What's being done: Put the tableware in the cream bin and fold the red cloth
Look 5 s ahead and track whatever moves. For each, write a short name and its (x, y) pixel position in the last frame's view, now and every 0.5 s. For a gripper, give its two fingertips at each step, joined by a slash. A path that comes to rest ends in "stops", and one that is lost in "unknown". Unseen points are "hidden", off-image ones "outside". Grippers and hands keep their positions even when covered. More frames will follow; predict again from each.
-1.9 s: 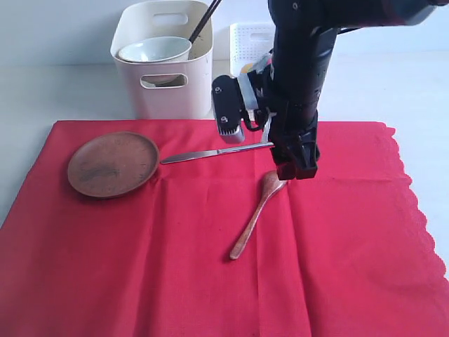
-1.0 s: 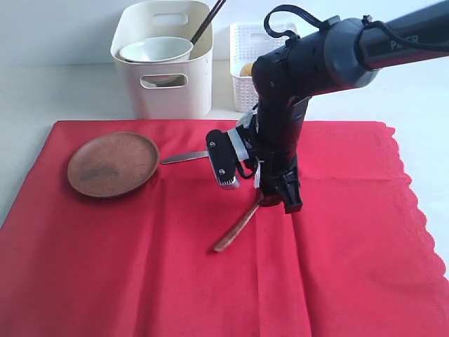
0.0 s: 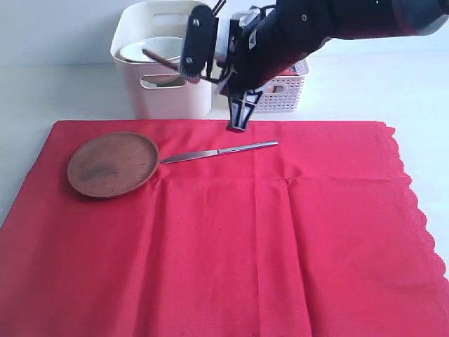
round brown plate: (113, 164) (113, 164) (113, 164) (113, 164) (113, 164) (113, 164) (113, 164) (113, 164) (113, 164) (112, 165) (104, 170)
robot's right gripper: (222, 93)/(223, 86) outside outside (155, 20)/(171, 18) (140, 16)/(179, 12) outside outside (139, 103)/(168, 100) (143, 131)/(169, 129) (132, 155)/(155, 149) (137, 153)/(145, 151)

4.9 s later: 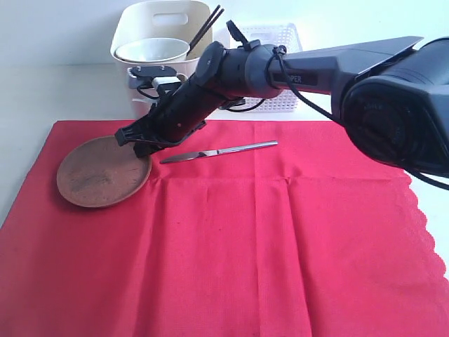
round brown plate: (104, 171) (103, 166) (97, 136) (101, 63) (132, 11) (161, 11) (157, 35) hidden hidden hidden hidden
robot's right gripper: (137, 153)/(145, 151) (136, 152)/(143, 151) (125, 110)/(130, 109) (130, 27)/(135, 28) outside outside outside/(212, 3) outside outside outside (228, 92)/(228, 92)

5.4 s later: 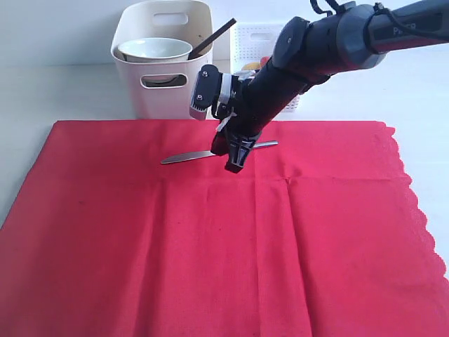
silver table knife: (219, 152) (219, 152) (219, 153) (219, 155) (219, 157) (219, 157) (219, 156) (220, 156) (222, 152) (199, 117) (173, 48)
robot's right gripper: (215, 152)/(216, 149) (210, 155)/(216, 133) (212, 162)/(216, 152) (213, 159)/(214, 155) (213, 161)/(213, 161) (214, 146)/(215, 146) (209, 150)/(222, 132) (213, 162)/(224, 143) (216, 157)/(219, 152) (208, 144)/(210, 139) (153, 29)/(159, 27)

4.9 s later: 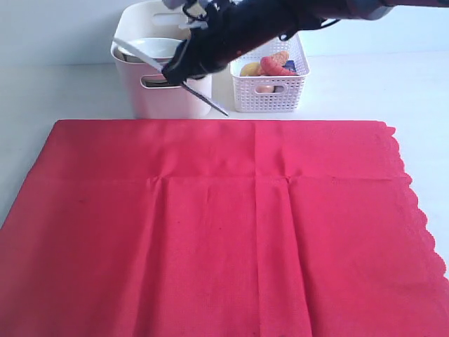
silver table knife: (170, 77) (176, 8) (175, 15) hidden hidden hidden hidden hidden hidden hidden hidden
robot's right gripper: (164, 73)/(169, 70) outside outside outside outside outside outside outside (197, 16)/(197, 16) (255, 60)/(255, 60) (274, 85)/(274, 85)

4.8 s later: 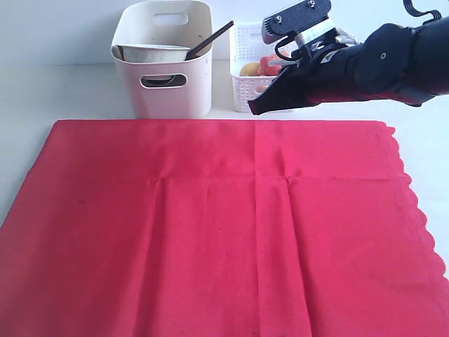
red scalloped cloth: (221, 233) (221, 233) (221, 233) (221, 233) (221, 233) (204, 232) (188, 230) (178, 226) (175, 223) (175, 222) (183, 219)
robot's left gripper: outside outside (43, 115)/(78, 117) (68, 132)/(111, 139) (97, 145)/(129, 158) (110, 150)/(112, 151) (69, 144)/(70, 145) (61, 114)/(63, 115) (104, 79)/(106, 80) (144, 85)/(146, 86) (186, 67)/(188, 68)
robot's right gripper: (274, 85)/(274, 85) (274, 86)/(274, 85) (274, 86)/(274, 85) (274, 86)/(274, 85) (274, 86)/(274, 85) (274, 89)/(274, 89) (252, 123)/(252, 123) (182, 187)/(182, 187) (181, 199)/(181, 199) (217, 95)/(217, 94) (294, 43)/(294, 43)

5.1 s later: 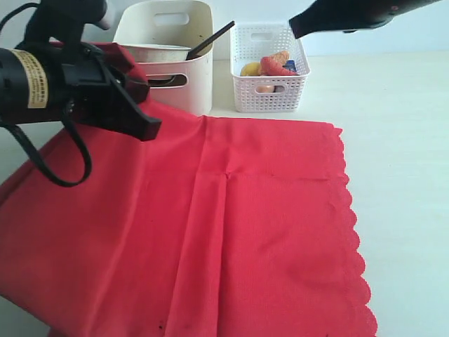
red scalloped cloth: (187, 218) (234, 218) (243, 220) (244, 230) (244, 234) (244, 234) (243, 232) (242, 227) stops
robot's left gripper: (209, 71)/(211, 72) (295, 94)/(297, 96) (339, 121)/(341, 123) (347, 129)/(376, 154) (313, 109)/(358, 162) (253, 137)/(254, 139) (241, 128)/(242, 128) (224, 100)/(225, 101) (260, 165)/(261, 166) (364, 247)/(364, 249) (285, 216)/(285, 217)
robot's right gripper: (319, 18)/(320, 18) (341, 6)/(341, 6) (341, 7)/(341, 6) (341, 7)/(341, 6) (341, 7)/(341, 6) (337, 11)/(337, 11) (320, 31)/(320, 31) (322, 22)/(322, 22) stops

